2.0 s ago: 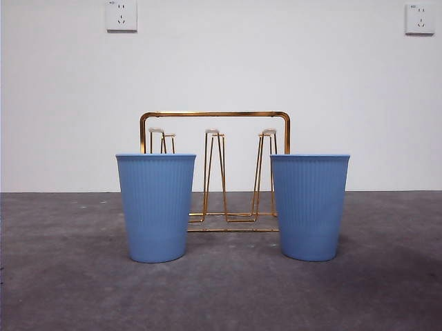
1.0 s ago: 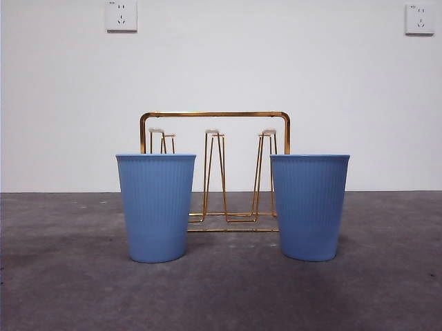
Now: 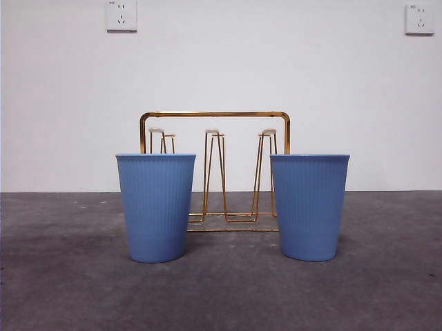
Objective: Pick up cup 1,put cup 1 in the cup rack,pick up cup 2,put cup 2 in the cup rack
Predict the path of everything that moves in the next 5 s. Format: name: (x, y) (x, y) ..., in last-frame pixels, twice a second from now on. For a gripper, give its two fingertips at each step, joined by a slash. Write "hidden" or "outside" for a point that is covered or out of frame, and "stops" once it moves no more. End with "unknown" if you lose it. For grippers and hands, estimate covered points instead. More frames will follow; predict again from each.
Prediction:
blue ribbed cup: (309, 205) (309, 205) (309, 205) (309, 176) (308, 99) hidden hidden hidden hidden hidden hidden
right gripper: outside outside (306, 148)/(363, 161) (317, 149)/(357, 158) (341, 84)/(347, 87) outside outside outside outside outside outside

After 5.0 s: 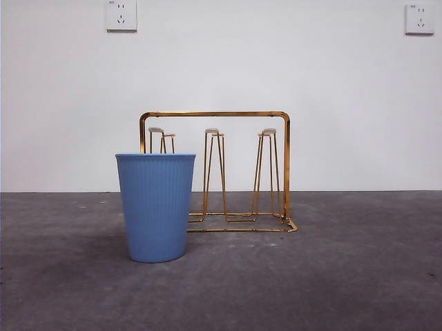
blue ribbed cup: hidden hidden hidden hidden (285, 26) (283, 56) (277, 82) (271, 112) (274, 144) (274, 169) (285, 170)
left gripper: outside outside outside outside (258, 24)/(309, 7) (259, 57)/(307, 48) (254, 85)/(301, 83) (250, 115)/(296, 114) (252, 145)/(298, 146) (254, 168)/(299, 170) (262, 170)/(309, 171)

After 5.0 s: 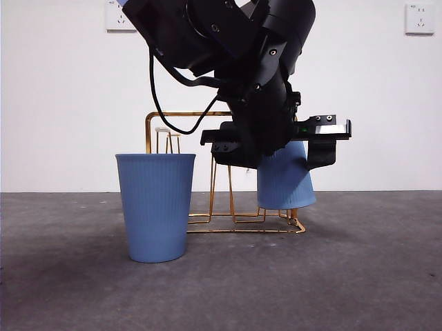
blue ribbed cup: (156, 206) (156, 206) (156, 206) (156, 206) (156, 206) (156, 206) (163, 148) hidden hidden hidden hidden
left gripper: (262, 169)/(308, 170) (263, 181)/(325, 183) (275, 153)/(348, 136) (248, 69)/(325, 32) outside outside outside outside outside outside outside
right gripper: outside outside outside outside (199, 45)/(243, 55) (172, 154)/(218, 168) (189, 135)/(203, 141) outside outside outside outside

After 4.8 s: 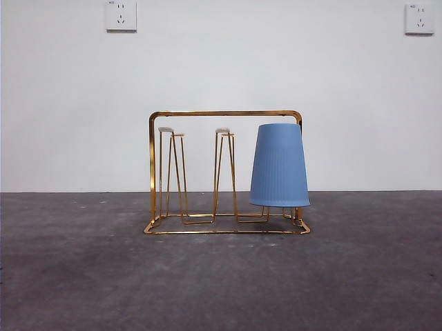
blue ribbed cup: hidden hidden hidden hidden hidden (160, 22) (161, 62) (164, 97) (170, 139) (164, 160) (163, 165)
left gripper: outside outside outside outside outside outside (140, 57)/(189, 61) (145, 93)/(192, 100) (152, 133)/(199, 140) (145, 154)/(191, 162) (140, 168)/(189, 172)

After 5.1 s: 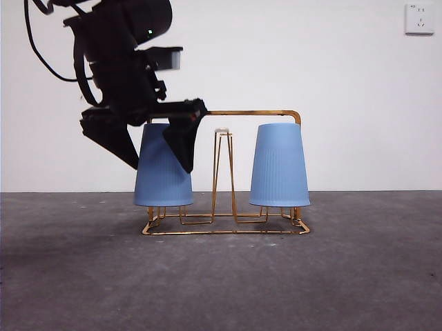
left gripper: (139, 171)/(189, 173) (106, 120)/(162, 103) outside outside outside outside outside outside outside outside outside

